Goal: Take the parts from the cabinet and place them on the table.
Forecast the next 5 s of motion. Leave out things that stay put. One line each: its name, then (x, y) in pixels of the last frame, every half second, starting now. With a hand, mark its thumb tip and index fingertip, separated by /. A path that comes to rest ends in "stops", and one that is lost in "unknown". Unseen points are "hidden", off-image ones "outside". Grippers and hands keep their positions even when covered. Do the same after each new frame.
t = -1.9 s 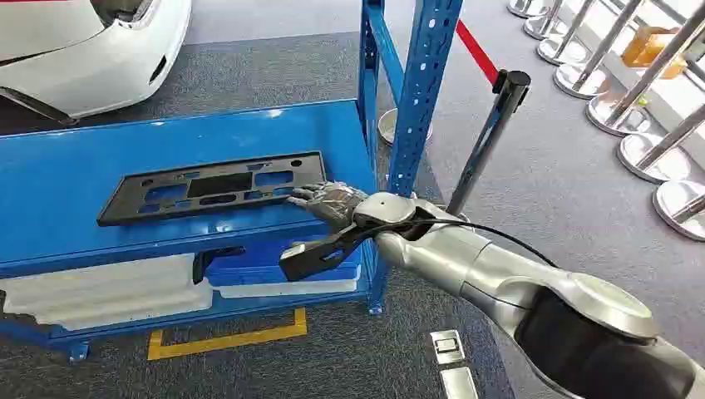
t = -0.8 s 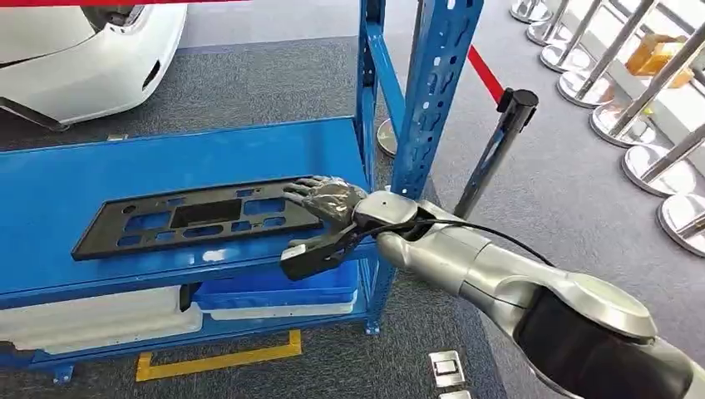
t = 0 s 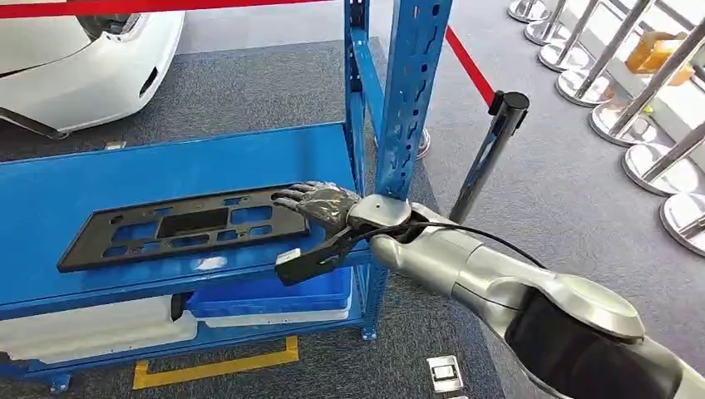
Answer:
black plastic license plate holder: (186, 226) (186, 226) (186, 226) (187, 226) (195, 225) (210, 221) (219, 219) stops
right robot hand: (289, 249)/(272, 201) (297, 248)/(275, 204) (307, 251)/(281, 211) (322, 253)/(291, 215) (329, 252)/(304, 223) (330, 245)/(316, 227) (331, 241)/(322, 229) (307, 243)/(274, 212) (286, 243)/(236, 193) (293, 238)/(260, 187) (300, 233)/(283, 182)

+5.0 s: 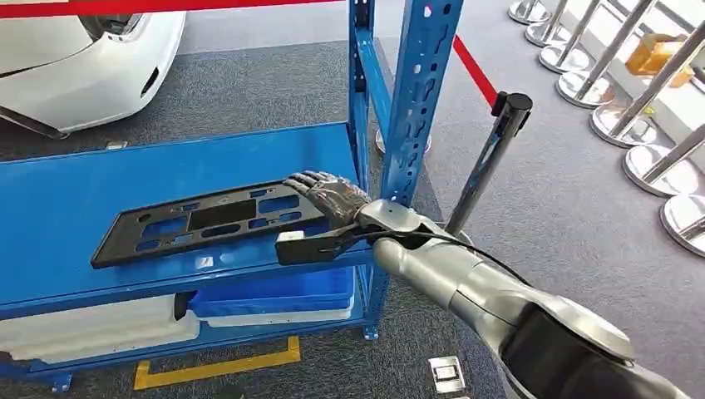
right robot hand: (300, 233)/(283, 182) (311, 236)/(297, 196) (322, 238)/(310, 211) (334, 241)/(324, 225) (338, 249)/(330, 232) (327, 250)/(313, 221) (306, 245)/(281, 197) (289, 242)/(253, 185) (291, 253)/(261, 202) (291, 263)/(268, 216) (286, 270)/(269, 222)

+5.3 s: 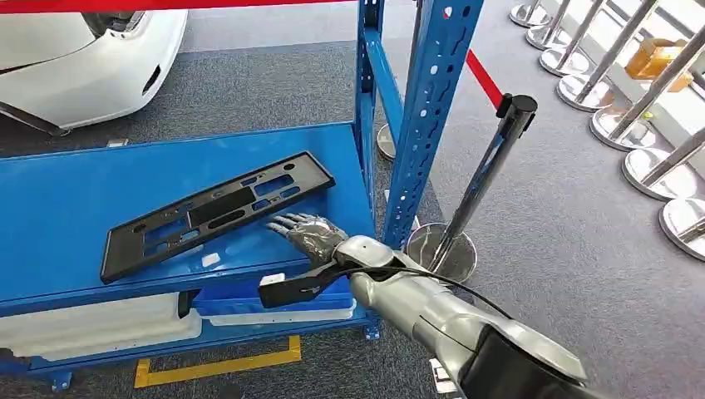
black plastic license plate holder: (216, 216) (216, 216) (219, 215) (224, 214) (235, 213) (290, 206) (298, 206) (307, 207) (316, 207) stops
right robot hand: (283, 274)/(267, 225) (278, 277)/(263, 226) (272, 275)/(262, 224) (262, 273)/(258, 223) (253, 275)/(248, 225) (261, 274)/(256, 223) (272, 265)/(270, 215) (284, 255)/(284, 206) (295, 245)/(298, 198) (317, 231)/(321, 187) (332, 229)/(326, 188)

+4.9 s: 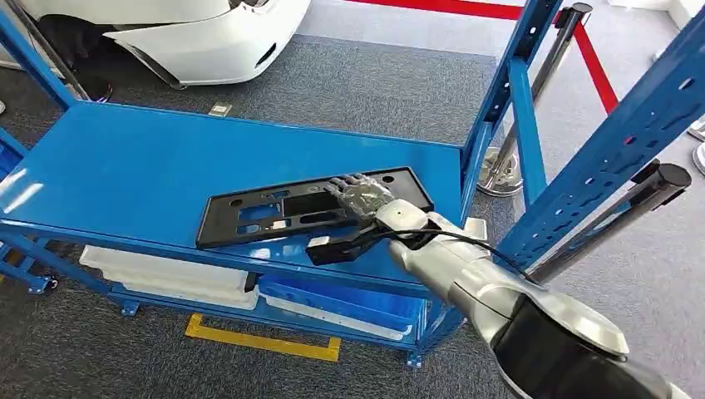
black plastic license plate holder: (314, 207) (313, 207) (314, 208) (315, 210) (321, 214) (301, 199) (264, 172) (311, 157) (414, 150) (517, 143) (535, 145)
right robot hand: (329, 230)/(325, 187) (342, 226)/(332, 192) (349, 224)/(338, 191) (358, 223)/(348, 195) (363, 223)/(353, 200) (357, 217)/(344, 193) (344, 207)/(328, 178) (352, 207)/(345, 182) (374, 215)/(385, 199) (396, 222)/(424, 216) (398, 225)/(433, 224)

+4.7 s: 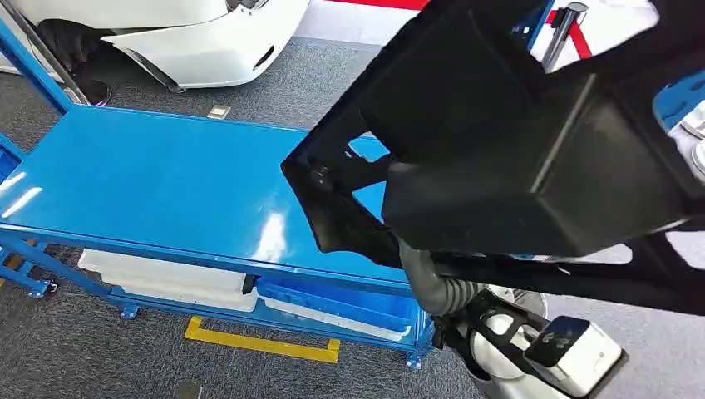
black plastic license plate holder: (533, 145) (536, 145) (535, 141) (520, 119) (514, 110) (512, 114) (516, 121) (516, 123) (523, 125) (540, 131) (541, 132)
right robot hand: (398, 226)/(432, 224) (398, 224)/(433, 225) (398, 221)/(434, 225) (399, 214)/(438, 217) (405, 213)/(447, 213) (404, 215)/(443, 214) (415, 220)/(454, 219) (421, 222)/(460, 221) (426, 225)/(466, 224) (439, 230)/(479, 231) (439, 231)/(480, 231)

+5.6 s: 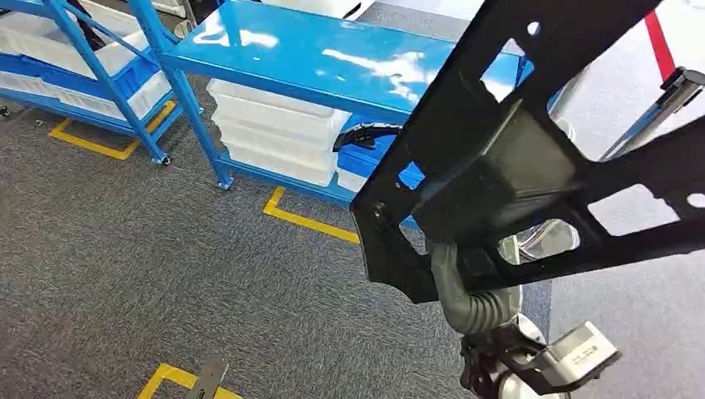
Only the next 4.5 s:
black plastic license plate holder: (542, 132) (532, 130) (522, 128) (518, 128) (515, 128) (518, 129) (529, 122) (522, 123) (518, 113) (518, 110)
right robot hand: (439, 231)/(480, 233) (431, 229)/(472, 230) (423, 227)/(464, 227) (419, 227)/(461, 226) (416, 227)/(458, 226) (419, 227)/(460, 226) (426, 221)/(468, 219) (423, 222)/(465, 220) (416, 215)/(458, 212) (420, 211)/(461, 207)

